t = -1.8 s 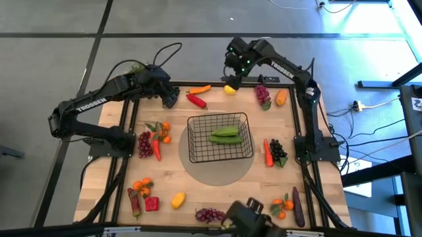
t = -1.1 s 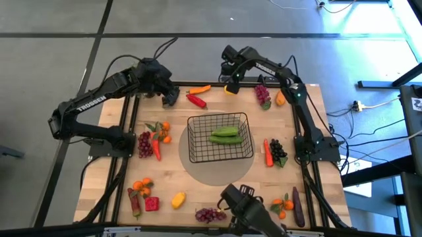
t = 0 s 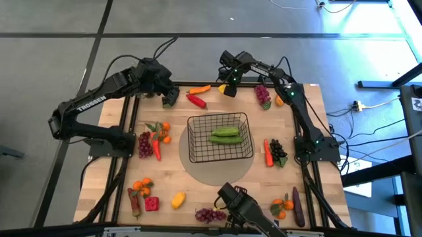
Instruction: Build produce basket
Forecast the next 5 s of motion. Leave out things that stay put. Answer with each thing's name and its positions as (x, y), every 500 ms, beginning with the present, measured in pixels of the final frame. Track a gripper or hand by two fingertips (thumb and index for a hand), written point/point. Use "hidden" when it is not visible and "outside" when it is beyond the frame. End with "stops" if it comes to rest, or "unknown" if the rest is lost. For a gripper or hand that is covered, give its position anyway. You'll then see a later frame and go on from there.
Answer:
yellow lemon: (225, 89) (224, 92) (215, 93) (198, 97) stops
red chili pepper: (196, 101) (196, 101) (196, 101) (187, 112) stops
human hand: outside outside (246, 222)/(247, 212) (243, 224)/(241, 215) (231, 222)/(226, 210) (224, 225)/(223, 217) (220, 228)/(222, 224) outside outside outside outside
robot's left gripper: (176, 86)/(178, 88) (176, 86)/(178, 88) (176, 86)/(178, 88) (176, 86)/(178, 88) (176, 86)/(178, 88) (175, 87)/(177, 89) (175, 88)/(178, 90) (194, 92)/(196, 93) (195, 95)/(197, 96) stops
robot's right gripper: (229, 93)/(231, 88) (229, 95)/(230, 91) (228, 98)/(228, 97) (226, 99)/(226, 99) (213, 93)/(213, 88) (206, 102)/(203, 95) (214, 98)/(212, 91) (226, 87)/(226, 80) (230, 81)/(231, 74) (225, 77)/(225, 69) (222, 74)/(223, 66)

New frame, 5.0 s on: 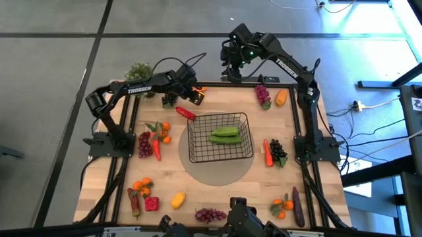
yellow lemon: (198, 97) (198, 97) (198, 96) (198, 96) (199, 97) (199, 99) (198, 104) (197, 109) (200, 122) (203, 130) (203, 132)
robot's left gripper: (195, 95)/(199, 97) (193, 93)/(202, 99) (195, 95)/(203, 101) (196, 95)/(204, 101) (200, 98)/(204, 100) (198, 94)/(201, 97) (191, 92)/(194, 95) (197, 108)/(198, 112) (200, 119)/(201, 123) (201, 129)/(203, 133) (201, 129)/(203, 134)
robot's right gripper: (222, 74)/(223, 66) (222, 74)/(223, 66) (222, 74)/(223, 66) (222, 74)/(222, 66) (222, 74)/(222, 66) (222, 74)/(222, 66) (222, 73)/(222, 66) (223, 88)/(219, 82) (233, 96)/(228, 89) (233, 102)/(227, 95) (233, 102)/(227, 95)

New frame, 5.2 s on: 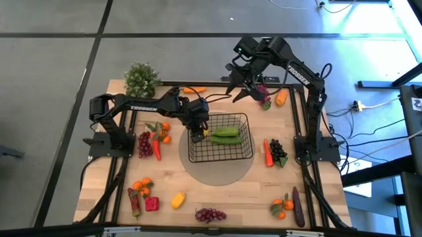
yellow lemon: (203, 132) (204, 132) (204, 132) (204, 132) (204, 134) (204, 134) (205, 133) (205, 132) (204, 132) (202, 140) (199, 150)

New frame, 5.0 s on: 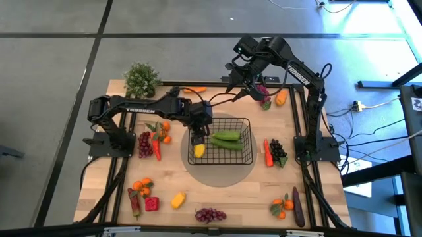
robot's left gripper: (204, 124)/(205, 133) (195, 133)/(194, 142) (188, 141)/(188, 150) (168, 159)/(174, 166) (150, 185)/(153, 195) (148, 202)/(147, 213) (151, 198)/(149, 209) (154, 196)/(154, 207) (154, 198)/(156, 210) (154, 197)/(155, 213) (152, 196)/(154, 211)
robot's right gripper: (232, 101)/(227, 94) (230, 100)/(224, 92) (229, 100)/(223, 92) (233, 108)/(225, 101) (232, 116)/(224, 109) (232, 122)/(223, 116) (230, 122)/(222, 115) (225, 119)/(216, 112) stops

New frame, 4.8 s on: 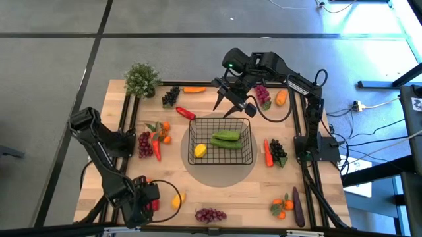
red bell pepper: (152, 204) (152, 203) (154, 205) (153, 204) (153, 202) (158, 195) (165, 177) (175, 154) (185, 143) (193, 137) (199, 134)
robot's left gripper: (152, 196)/(154, 212) (153, 196)/(155, 211) (153, 200)/(156, 215) (151, 199)/(154, 214) (155, 199)/(157, 209) (159, 194)/(163, 203) (165, 171)/(170, 179) (175, 152)/(180, 160) (187, 141)/(191, 149) (195, 127)/(199, 135) (201, 129)/(205, 136)
robot's right gripper: (223, 118)/(214, 111) (223, 118)/(214, 111) (222, 118)/(214, 111) (222, 118)/(214, 111) (222, 117)/(214, 110) (222, 117)/(214, 110) (214, 112)/(206, 104) (213, 112)/(206, 104) (214, 111)/(207, 102) (225, 103)/(224, 94) (230, 106)/(229, 98)

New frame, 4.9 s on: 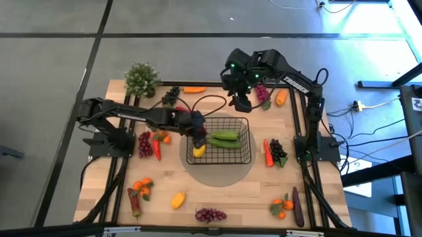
light green gourd: (225, 135) (223, 135) (221, 135) (220, 135) (220, 135) (219, 135) (216, 134) (214, 137) stops
robot's left gripper: (200, 128)/(205, 135) (202, 130)/(207, 139) (202, 130)/(208, 138) (201, 130)/(208, 137) (202, 131)/(209, 137) (202, 134)/(209, 141) (200, 131)/(208, 139) (201, 123)/(209, 133) (177, 125)/(186, 136) (172, 134)/(183, 144) (170, 136)/(181, 146)
robot's right gripper: (230, 105)/(229, 97) (231, 106)/(230, 98) (231, 106)/(230, 98) (231, 108)/(229, 100) (222, 103)/(220, 94) (216, 98)/(214, 89) (215, 98)/(213, 89) (215, 98)/(213, 89) (215, 98)/(213, 88) (223, 107)/(222, 99) (238, 106)/(237, 98)

